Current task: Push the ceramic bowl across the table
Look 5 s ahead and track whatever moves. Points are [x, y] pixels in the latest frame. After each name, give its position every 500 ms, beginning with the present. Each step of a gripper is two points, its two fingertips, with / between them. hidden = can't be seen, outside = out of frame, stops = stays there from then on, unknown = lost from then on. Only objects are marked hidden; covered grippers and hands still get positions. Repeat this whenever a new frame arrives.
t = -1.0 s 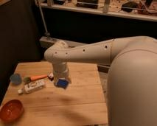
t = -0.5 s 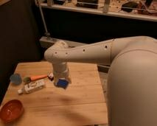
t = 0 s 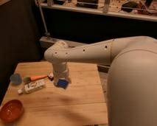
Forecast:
red-brown ceramic bowl: [12, 111] [12, 111] [12, 111] [12, 111] [12, 111] [12, 111] [12, 111] [9, 112] [3, 115] hidden hidden
robot's right gripper: [56, 83]/[71, 82] [56, 83]/[71, 82] [56, 83]/[71, 82] [56, 83]/[71, 81] [51, 84]/[66, 80] [46, 87]/[52, 84] [39, 91]/[43, 89] [32, 95]/[36, 93] [21, 106]/[25, 103] outside/[4, 117] outside/[2, 108]

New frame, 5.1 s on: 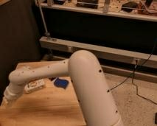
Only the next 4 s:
robot's right gripper: [3, 108]/[8, 106] [28, 97]/[32, 94] [19, 97]/[23, 93] [2, 116]/[4, 111] outside outside outside/[5, 98] outside/[13, 94] outside/[13, 94]

